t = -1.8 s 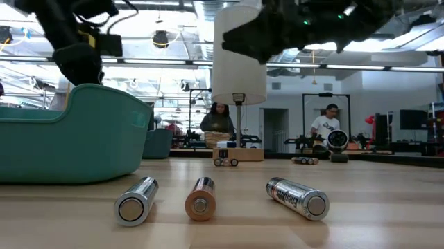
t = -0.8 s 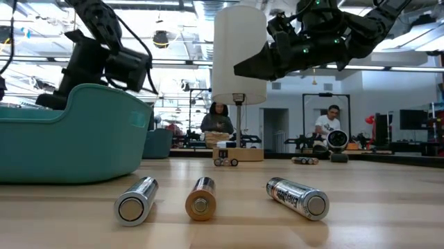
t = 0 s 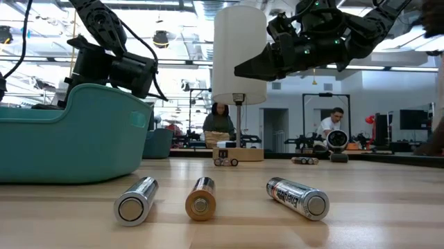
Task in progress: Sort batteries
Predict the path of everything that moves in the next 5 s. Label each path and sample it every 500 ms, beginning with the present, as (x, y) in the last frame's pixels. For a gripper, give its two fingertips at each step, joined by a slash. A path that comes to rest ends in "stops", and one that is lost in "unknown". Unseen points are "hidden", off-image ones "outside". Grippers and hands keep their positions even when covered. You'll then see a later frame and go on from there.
robot's left gripper: (68, 155)/(60, 158) (66, 159)/(59, 161) (64, 159)/(62, 160) (68, 158)/(66, 158) (81, 148)/(80, 149) (106, 117)/(106, 117) (130, 111)/(131, 111) (130, 120)/(132, 120) (137, 119)/(138, 119) (141, 116)/(144, 116) (141, 113)/(147, 114)
robot's right gripper: (234, 71)/(234, 74) (234, 71)/(234, 74) (234, 71)/(234, 74) (234, 71)/(234, 74) (234, 73)/(235, 76) (235, 73)/(235, 76) (234, 72)/(235, 76) (234, 72)/(235, 75) (234, 71)/(234, 74) (235, 74)/(236, 77) (229, 61)/(230, 64)

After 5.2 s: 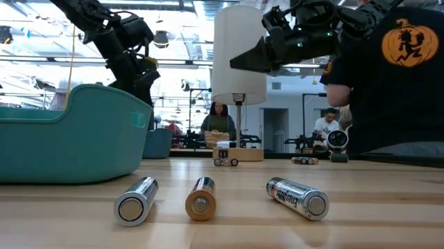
robot's left gripper: (146, 108)/(151, 108) (155, 103)/(160, 102) (167, 95)/(171, 94) (168, 94)/(172, 94) (162, 100)/(165, 100) (158, 102)/(161, 103) (155, 104)/(158, 105) (158, 102)/(161, 103) (165, 96)/(168, 97) (179, 81)/(183, 81) (179, 81)/(183, 81)
robot's right gripper: (229, 65)/(229, 68) (235, 78)/(233, 81) (245, 97)/(244, 100) (249, 107)/(252, 113) (254, 115)/(260, 118) (254, 114)/(260, 116) (250, 110)/(256, 112) (257, 118)/(262, 120) (271, 118)/(273, 124) (413, 95)/(389, 121) outside

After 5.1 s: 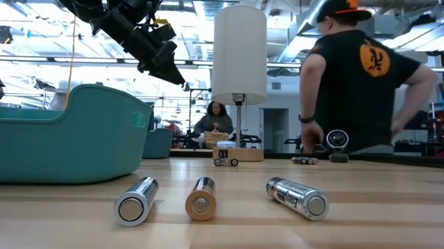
silver battery: hidden hidden hidden hidden hidden hidden hidden hidden (354, 64) (205, 19) (126, 23)
robot's left gripper: (179, 81)/(183, 81) (180, 80)/(184, 80) (182, 80)/(185, 79) (182, 79)/(185, 79) (184, 78)/(187, 77) (184, 78)/(187, 77) (184, 78)/(187, 77) (184, 78)/(187, 77) (182, 70)/(185, 69) (166, 21)/(165, 17) (154, 1)/outside
robot's right gripper: outside outside outside outside outside outside outside outside (334, 61)/(335, 61) (184, 11)/(188, 13) (110, 8)/(114, 11)

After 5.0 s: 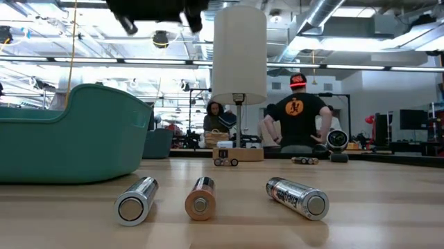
silver battery: (126, 23) (126, 34) (128, 45) hidden hidden hidden hidden hidden hidden hidden hidden
robot's left gripper: (154, 1)/outside outside outside (154, 5)/outside (150, 21)/(149, 17) (139, 54)/(138, 55) (96, 91)/(92, 93) (75, 113)/(76, 115) (37, 127)/(33, 129) (35, 131)/(28, 133) (45, 112)/(40, 111)
robot's right gripper: (110, 8)/(114, 11) (113, 21)/(118, 26) (114, 25)/(122, 35) (119, 11)/(132, 28) (200, 45)/(207, 53) (249, 40)/(253, 48) (250, 51)/(254, 56) (251, 50)/(255, 56) (252, 52)/(255, 58) (251, 51)/(255, 57) (251, 48)/(254, 55)

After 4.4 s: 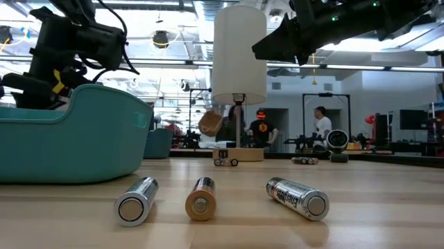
robot's left gripper: (34, 131)/(28, 134) (46, 113)/(41, 112) (46, 121)/(47, 123) (34, 138)/(41, 141) (32, 139)/(42, 143) (34, 144)/(49, 148) (30, 145)/(43, 148) (37, 145)/(39, 148) (46, 134)/(47, 135) (63, 93)/(57, 88) (52, 90)/(55, 82)

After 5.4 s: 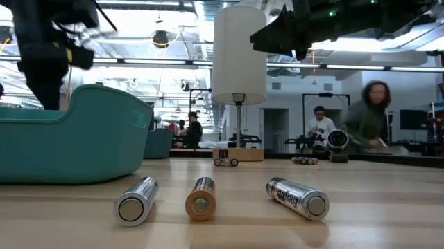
robot's left gripper: (56, 116)/(57, 114) (30, 141)/(21, 145) (28, 148)/(12, 152) (30, 152)/(13, 156) (31, 154)/(14, 157) (27, 155)/(17, 157) (22, 156)/(21, 156) (22, 156)/(22, 156) (22, 156)/(22, 157) (39, 163)/(33, 164) (38, 164)/(35, 165)

